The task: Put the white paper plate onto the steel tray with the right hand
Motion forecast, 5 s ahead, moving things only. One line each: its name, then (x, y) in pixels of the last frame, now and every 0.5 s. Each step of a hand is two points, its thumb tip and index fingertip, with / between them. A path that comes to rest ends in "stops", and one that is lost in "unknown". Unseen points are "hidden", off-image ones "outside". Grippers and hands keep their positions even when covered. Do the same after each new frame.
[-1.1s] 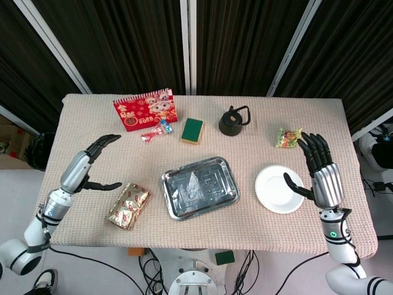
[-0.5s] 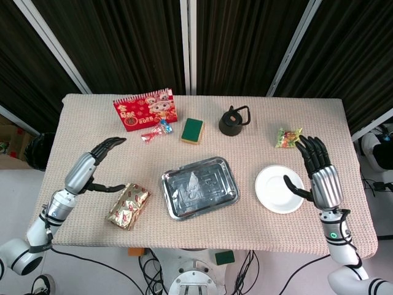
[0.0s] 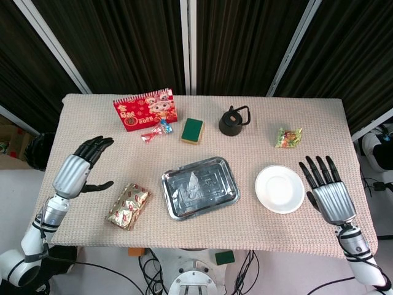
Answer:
white paper plate: (279, 189) (279, 189) (279, 189) (279, 189) (278, 187) (276, 183) (262, 179) (223, 175) (196, 175) (196, 173) (205, 178)
left robot hand: (113, 183)/(114, 141) (103, 189)/(106, 149) (99, 189)/(102, 149) (99, 188)/(101, 148) (99, 188)/(101, 148) (98, 188)/(101, 148) (95, 188)/(97, 147) (87, 187)/(87, 146) stops
right robot hand: (308, 192)/(300, 163) (313, 216)/(303, 187) (302, 214)/(292, 186) (291, 211)/(280, 188) (285, 206)/(280, 193) (283, 198)/(282, 192) (271, 191)/(269, 186) (233, 186)/(230, 182) (203, 183)/(200, 180) (205, 182)/(201, 177) (216, 191)/(211, 184)

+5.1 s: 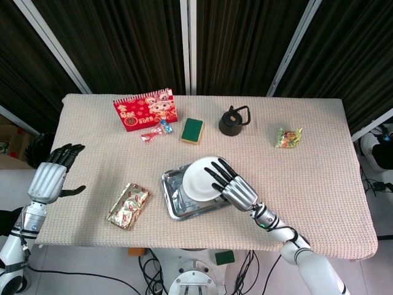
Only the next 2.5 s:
white paper plate: (206, 179) (203, 187) stops
right robot hand: (217, 192)/(212, 185) (215, 202)/(210, 194) (214, 205)/(205, 192) (215, 209)/(201, 188) (219, 214)/(199, 187) (220, 216)/(199, 189)

